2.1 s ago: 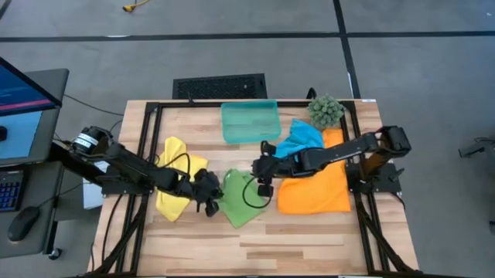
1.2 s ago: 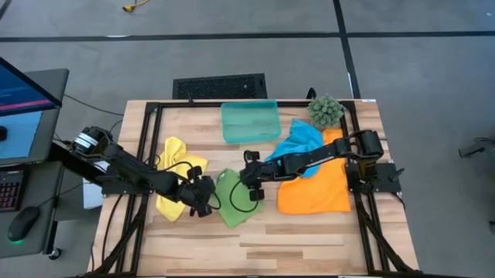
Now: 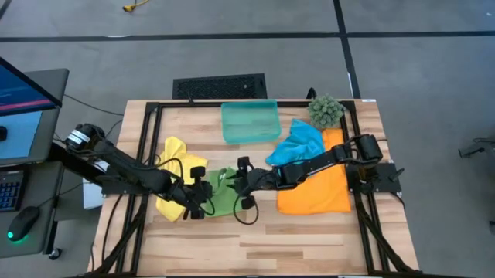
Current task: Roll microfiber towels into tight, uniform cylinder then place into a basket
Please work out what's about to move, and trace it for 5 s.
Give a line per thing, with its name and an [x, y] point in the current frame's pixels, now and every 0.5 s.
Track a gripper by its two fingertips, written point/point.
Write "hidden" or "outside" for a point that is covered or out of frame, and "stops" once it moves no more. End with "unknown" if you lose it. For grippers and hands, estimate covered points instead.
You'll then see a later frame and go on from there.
green microfiber towel: [226, 192] [226, 193] [226, 193] [226, 193] [226, 193] [226, 193] [226, 193] [225, 194] [224, 199] [223, 205] [222, 205]
robot's left gripper: [215, 194]/[215, 194] [217, 196]/[217, 196] [218, 197]/[218, 197] [218, 201]/[218, 201] [216, 204]/[216, 204] [217, 204]/[217, 204] [217, 208]/[217, 208] [217, 210]/[217, 210] [209, 227]/[209, 227] [201, 233]/[201, 233] [199, 231]/[199, 231]
robot's right gripper: [227, 185]/[226, 178] [222, 190]/[218, 177] [223, 192]/[218, 178] [226, 194]/[221, 182] [224, 192]/[221, 183] [225, 189]/[225, 188] [231, 192]/[230, 192] [232, 198]/[229, 189] [241, 193]/[238, 183] [242, 201]/[240, 194] [226, 215]/[225, 208]

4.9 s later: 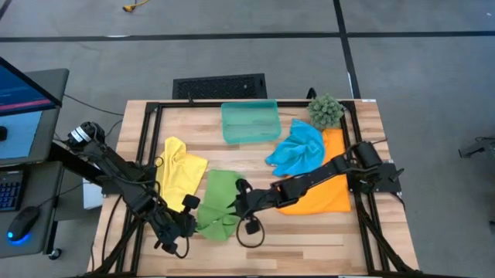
green microfiber towel: [222, 205] [222, 205] [222, 205] [222, 205] [222, 205] [222, 205] [222, 205] [222, 205] [223, 199] [225, 195] [226, 193]
robot's left gripper: [199, 231]/[199, 231] [198, 231]/[198, 231] [199, 232]/[199, 232] [200, 233]/[200, 233] [200, 233]/[200, 233] [200, 233]/[200, 233] [200, 230]/[200, 230] [200, 228]/[200, 228] [202, 212]/[202, 212] [211, 194]/[211, 194] [214, 183]/[214, 183]
robot's right gripper: [229, 214]/[227, 208] [226, 214]/[225, 207] [221, 207]/[220, 194] [220, 208]/[219, 198] [217, 213]/[217, 203] [218, 216]/[217, 207] [217, 215]/[217, 210] [219, 215]/[219, 215] [227, 203]/[227, 203] [240, 192]/[240, 192] [246, 184]/[246, 184]

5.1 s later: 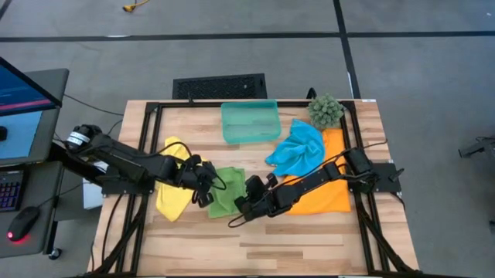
robot's left gripper: [213, 183]/[213, 183] [213, 174]/[213, 175] [224, 184]/[224, 185] [228, 198]/[228, 199] [229, 166]/[229, 167] [222, 164]/[223, 166] [216, 161]/[219, 169] [220, 182]/[221, 191] [212, 201]/[211, 210] [212, 207]/[209, 217] [208, 208]/[207, 217]
robot's right gripper: [246, 183]/[246, 183] [247, 181]/[247, 180] [265, 171]/[265, 171] [272, 170]/[272, 169] [271, 171]/[272, 170] [271, 171]/[272, 170] [272, 171]/[272, 171] [281, 177]/[281, 177] [277, 187]/[277, 186] [256, 195]/[256, 194] [264, 202]/[264, 201]

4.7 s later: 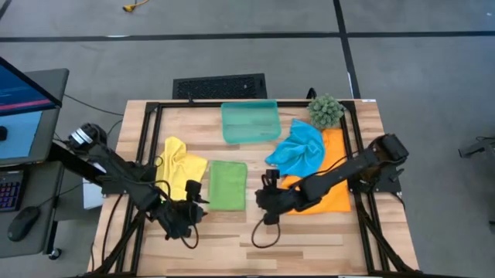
robot's right gripper: [256, 194]/[256, 193] [259, 205]/[259, 204] [248, 213]/[247, 206] [240, 215]/[239, 205] [241, 212]/[240, 201] [240, 214]/[239, 204] [241, 212]/[240, 203] [240, 212]/[238, 203] [239, 211]/[238, 203] [239, 209]/[238, 204] [241, 223]/[239, 218]

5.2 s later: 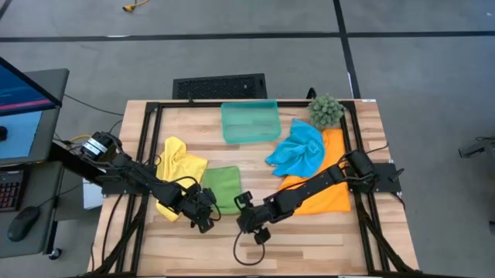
green microfiber towel: [221, 191] [221, 191] [220, 190] [219, 190] [218, 190] [222, 193] [224, 193] [225, 196] [228, 202] [230, 200] [231, 199]
robot's right gripper: [242, 223]/[239, 217] [241, 222]/[236, 211] [239, 214]/[236, 204] [240, 210]/[238, 200] [238, 208]/[236, 199] [239, 211]/[239, 210] [237, 216]/[237, 215] [240, 208]/[240, 207] [239, 214]/[239, 214] stops

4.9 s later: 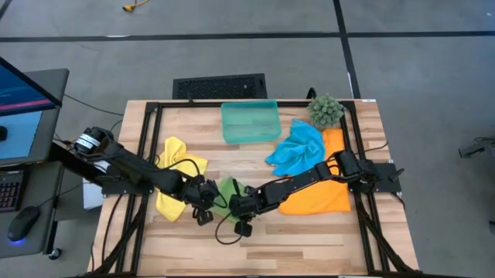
robot's left gripper: [212, 205]/[213, 205] [208, 193]/[210, 201] [213, 204]/[212, 214] [220, 202]/[219, 211] [220, 204]/[218, 212] [221, 206]/[220, 215] stops
robot's right gripper: [240, 217]/[240, 216] [241, 216]/[241, 216] [241, 216]/[241, 216] [240, 217]/[241, 216] [241, 219]/[241, 217] [250, 211]/[250, 209] [252, 208]/[252, 205] [255, 201]/[256, 192] [255, 220]/[254, 210] [251, 218]/[250, 208] [253, 215]/[252, 205]

